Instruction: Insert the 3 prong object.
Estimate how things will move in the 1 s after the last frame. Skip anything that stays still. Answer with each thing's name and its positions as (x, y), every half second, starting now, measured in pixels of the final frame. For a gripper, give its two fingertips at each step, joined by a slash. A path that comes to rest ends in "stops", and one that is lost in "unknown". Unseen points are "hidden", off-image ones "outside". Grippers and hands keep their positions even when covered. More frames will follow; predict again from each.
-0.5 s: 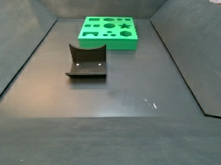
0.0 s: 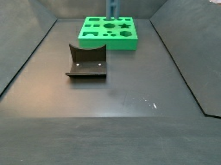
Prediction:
blue three-prong peg: (113, 6) (113, 16) (109, 17)
robot gripper: outside (103, 3)/(125, 4) (99, 6)/(121, 8)

